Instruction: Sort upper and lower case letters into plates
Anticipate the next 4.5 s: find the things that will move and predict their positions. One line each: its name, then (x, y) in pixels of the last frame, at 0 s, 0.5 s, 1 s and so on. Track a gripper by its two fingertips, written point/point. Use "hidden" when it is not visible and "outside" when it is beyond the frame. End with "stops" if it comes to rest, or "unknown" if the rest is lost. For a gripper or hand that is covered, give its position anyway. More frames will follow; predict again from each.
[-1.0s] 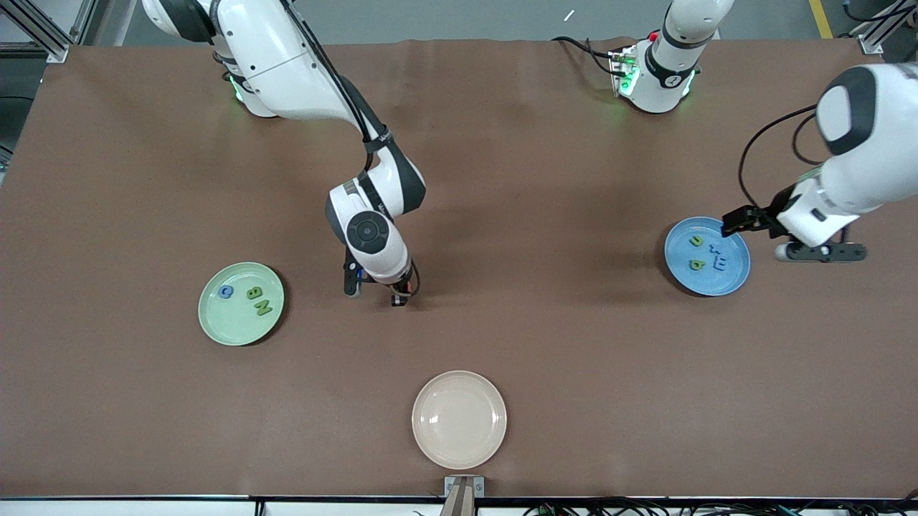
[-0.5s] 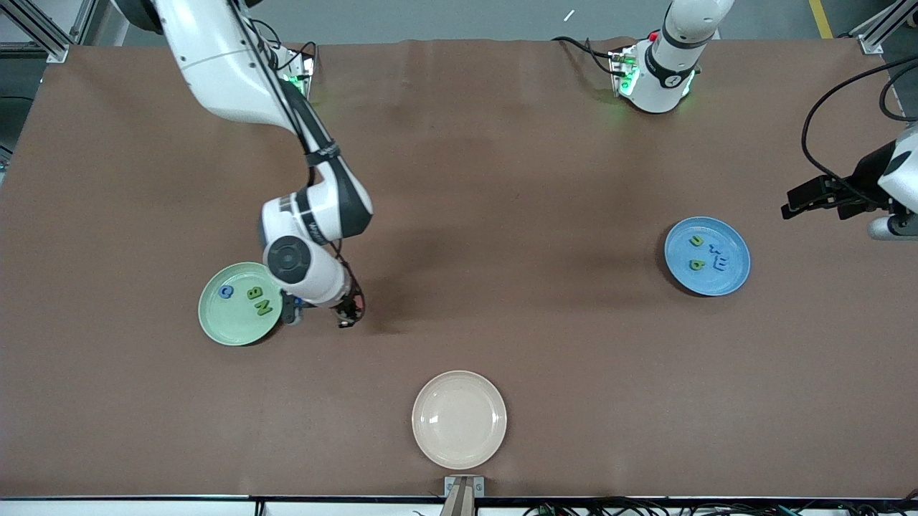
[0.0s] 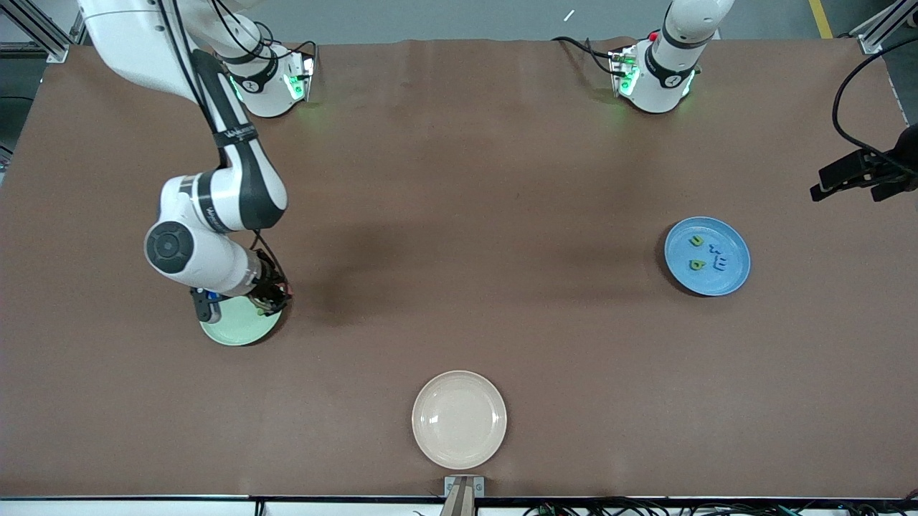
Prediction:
robot's left gripper: (813, 197)/(869, 197) (817, 193)/(875, 193) (804, 184)/(864, 185) (811, 179)/(871, 180) (812, 179)/(871, 180) (811, 179)/(871, 179) (807, 179)/(865, 180) (809, 180)/(868, 180) (808, 182)/(868, 182) (813, 186)/(874, 186)
robot's right gripper: (284, 283)/(288, 297) (228, 291)/(232, 303) (230, 302)/(234, 314) (228, 299)/(237, 323) (203, 297)/(232, 322) (113, 269)/(159, 279) (76, 269)/(127, 279) (68, 272)/(123, 281) (71, 272)/(124, 280) (63, 268)/(116, 272)

